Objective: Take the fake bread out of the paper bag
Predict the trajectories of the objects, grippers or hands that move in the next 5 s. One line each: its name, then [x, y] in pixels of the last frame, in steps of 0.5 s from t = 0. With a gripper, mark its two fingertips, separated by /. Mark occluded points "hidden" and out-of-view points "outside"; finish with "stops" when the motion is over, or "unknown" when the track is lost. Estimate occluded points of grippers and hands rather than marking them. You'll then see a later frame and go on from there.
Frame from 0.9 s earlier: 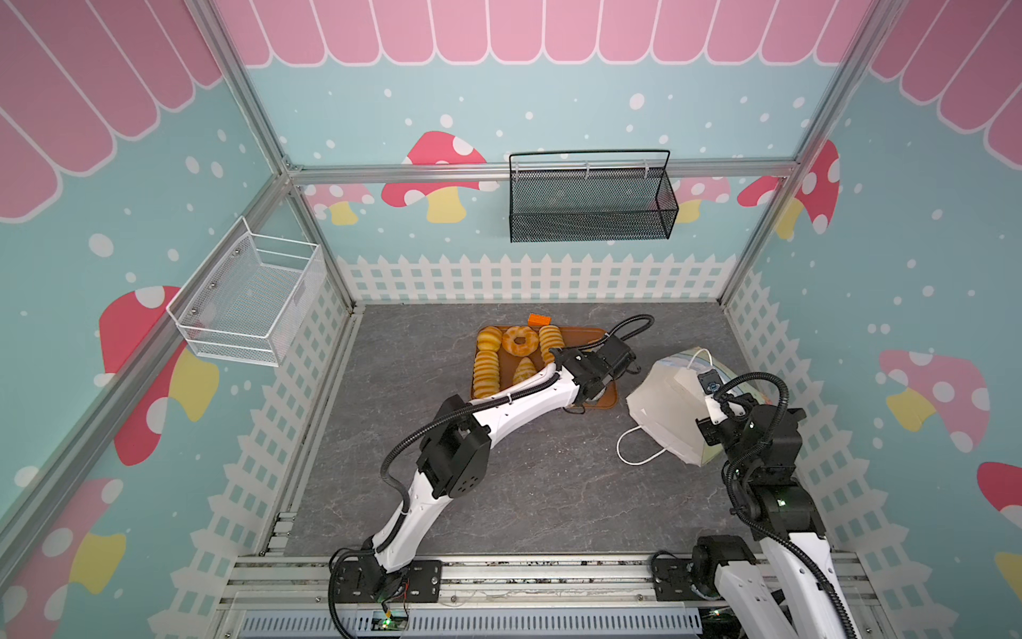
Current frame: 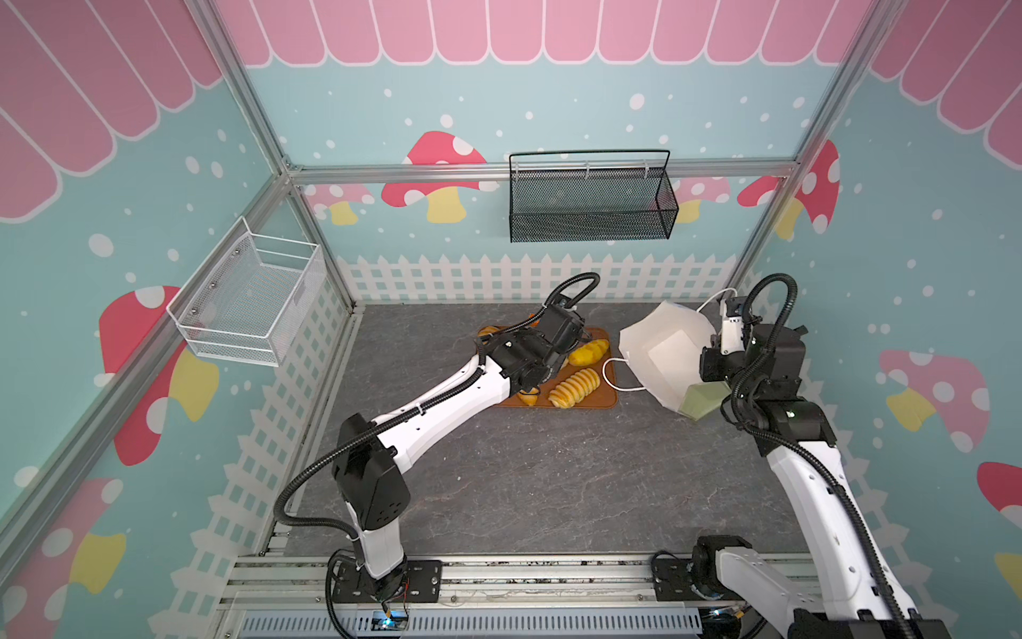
printed paper bag: [674, 361] [659, 345] [659, 340] stops
black tongs: [554, 364] [511, 369] [476, 367] [450, 369] [442, 371] [413, 370] [404, 376] [412, 372] [422, 378] stops
robot's left gripper: [534, 339]/[545, 345] [496, 344]/[508, 348] [460, 344]/[471, 347] [432, 351]/[443, 352] [423, 350]/[435, 351] [388, 358]/[400, 357] [398, 373]/[409, 371] [409, 376]/[420, 375] [411, 390]/[427, 388] [395, 386]/[432, 381] [375, 395]/[414, 386]
robot's right gripper: [715, 338]/[716, 338] [697, 320]/[698, 320] [692, 309]/[692, 309] [688, 304]/[702, 310] [694, 287]/[714, 294] [732, 289]/[761, 294] [749, 379]/[777, 389] [720, 383]/[754, 388] [701, 379]/[734, 376] [692, 380]/[725, 375] [667, 391]/[699, 384]

